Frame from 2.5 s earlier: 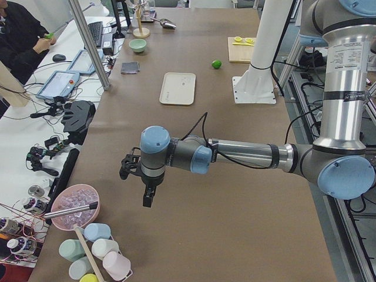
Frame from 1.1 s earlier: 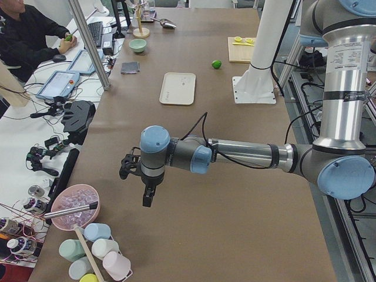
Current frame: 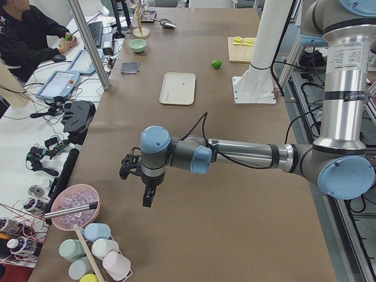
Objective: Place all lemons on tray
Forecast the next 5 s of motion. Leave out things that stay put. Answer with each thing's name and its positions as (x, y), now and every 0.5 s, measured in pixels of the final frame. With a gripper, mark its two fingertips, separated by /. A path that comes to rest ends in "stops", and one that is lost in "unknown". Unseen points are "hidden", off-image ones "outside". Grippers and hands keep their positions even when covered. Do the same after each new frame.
robot's left gripper: (149, 204)/(154, 184) (149, 205)/(155, 184) (149, 205)/(155, 184) (149, 204)/(155, 184) (149, 203)/(154, 183) (146, 186)/(154, 166) (144, 172)/(150, 154) (141, 163)/(144, 146) (142, 166)/(142, 150) (142, 170)/(141, 154) (146, 169)/(145, 154)
robot's right gripper: (188, 3)/outside (188, 3)/outside (188, 3)/outside (188, 3)/outside (187, 3)/outside (186, 4)/outside (183, 6)/(181, 1) (184, 7)/(182, 3) (184, 10)/(182, 7) (186, 14)/(185, 11) (189, 19)/(189, 16)

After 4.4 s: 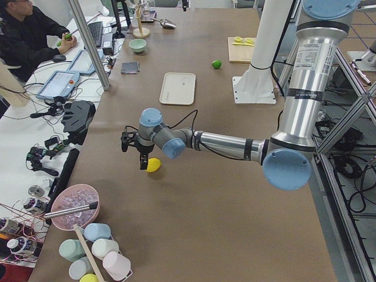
yellow lemon: (152, 165) (152, 165) (152, 165) (152, 165) (149, 150) (147, 135) (144, 121) (144, 110) (144, 105) (146, 103) (151, 99)
robot's left gripper: (142, 169)/(141, 153) (145, 170)/(144, 155) (149, 169)/(147, 155) (154, 171)/(152, 157) (154, 166)/(153, 156) (151, 147)/(149, 136) (147, 128)/(146, 117) (147, 115)/(146, 105) (147, 112)/(146, 103) (146, 110)/(146, 101) (151, 107)/(151, 98)
robot's right gripper: (185, 13)/(184, 10) (188, 17)/(188, 15) (190, 21)/(190, 17) (189, 23)/(190, 19) (189, 25)/(190, 21) (191, 33)/(191, 29) (198, 46)/(198, 41) (209, 58)/(208, 52) (214, 64)/(213, 58) (215, 67)/(213, 60) (215, 67)/(214, 63)

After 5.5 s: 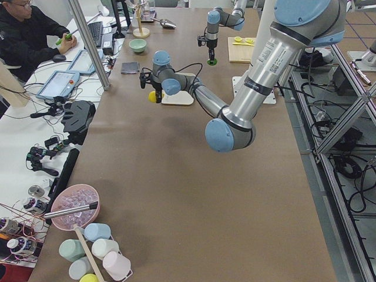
yellow lemon: (156, 96) (164, 94) (173, 93) (176, 93) stops
green lime: (212, 62) (204, 60) (195, 58) hidden hidden hidden hidden hidden hidden (181, 78) (181, 78)
robot's left gripper: (158, 103)/(157, 94) (167, 97)/(167, 89) (176, 98)/(176, 90) (178, 97)/(177, 87) (173, 95)/(173, 83) (162, 95)/(163, 82) (155, 96)/(156, 83) (149, 103)/(153, 90) (145, 116)/(150, 103) (151, 131)/(155, 117) (146, 154)/(153, 140)
robot's right gripper: (210, 64)/(209, 61) (201, 61)/(201, 57) (191, 60)/(191, 57) (185, 63)/(186, 60) (180, 70)/(180, 68) (179, 77)/(180, 73) (178, 79)/(178, 75) (170, 64)/(172, 60) (167, 47)/(168, 42) (167, 33)/(167, 29) (176, 18)/(174, 13)

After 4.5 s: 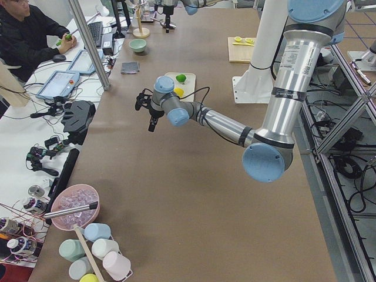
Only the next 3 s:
robot's left gripper: (151, 131)/(155, 118) (145, 155)/(153, 140) (143, 179)/(150, 161) (152, 196)/(155, 175) (153, 200)/(156, 178) stops
robot's right gripper: (167, 33)/(167, 28) (176, 18)/(174, 13) (189, 8)/(188, 3) (193, 7)/(192, 3) stops

